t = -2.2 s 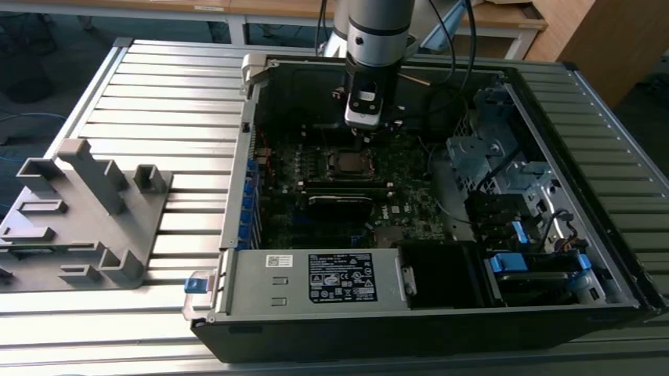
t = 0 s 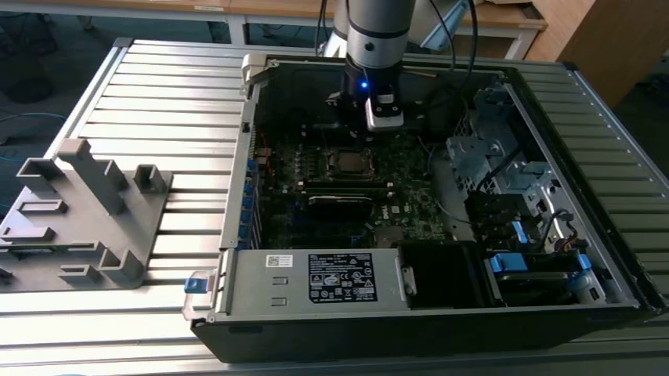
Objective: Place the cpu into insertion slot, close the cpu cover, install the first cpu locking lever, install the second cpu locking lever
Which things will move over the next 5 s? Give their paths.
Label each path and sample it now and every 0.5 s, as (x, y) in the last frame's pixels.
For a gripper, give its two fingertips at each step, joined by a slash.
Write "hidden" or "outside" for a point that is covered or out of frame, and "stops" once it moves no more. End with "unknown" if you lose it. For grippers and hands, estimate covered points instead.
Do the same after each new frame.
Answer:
gripper: (361, 149)/(361, 149) (360, 149)/(360, 149) (360, 149)/(360, 149) (360, 150)/(360, 149) (359, 150)/(359, 150) (359, 151)/(359, 151) (358, 153)/(358, 153) (357, 154)/(357, 154) (355, 155)/(355, 155) (352, 157)/(352, 157) (351, 159)/(351, 159)

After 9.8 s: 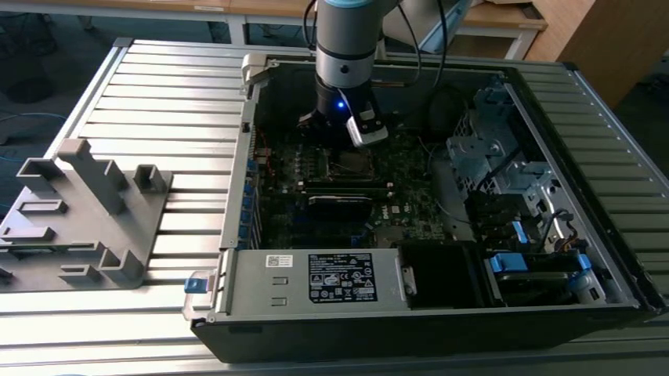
gripper: (334, 164)/(334, 164) (334, 165)/(334, 164) (334, 165)/(334, 165) (335, 163)/(335, 163) (335, 161)/(335, 161) (335, 157)/(335, 157) (336, 156)/(336, 156) (336, 156)/(336, 156) (338, 156)/(338, 156) (344, 156)/(344, 156) (349, 157)/(349, 157)

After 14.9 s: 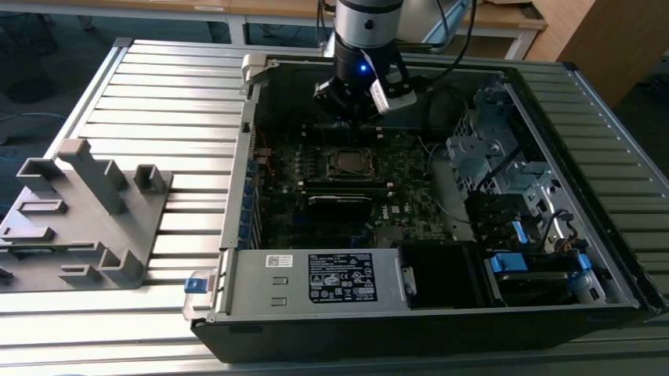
gripper: (353, 139)/(353, 139) (348, 139)/(347, 139) (340, 139)/(340, 139) (333, 139)/(332, 139) (327, 139)/(327, 139) (326, 139)/(326, 139) (326, 139)/(326, 139) (325, 139)/(325, 139) stops

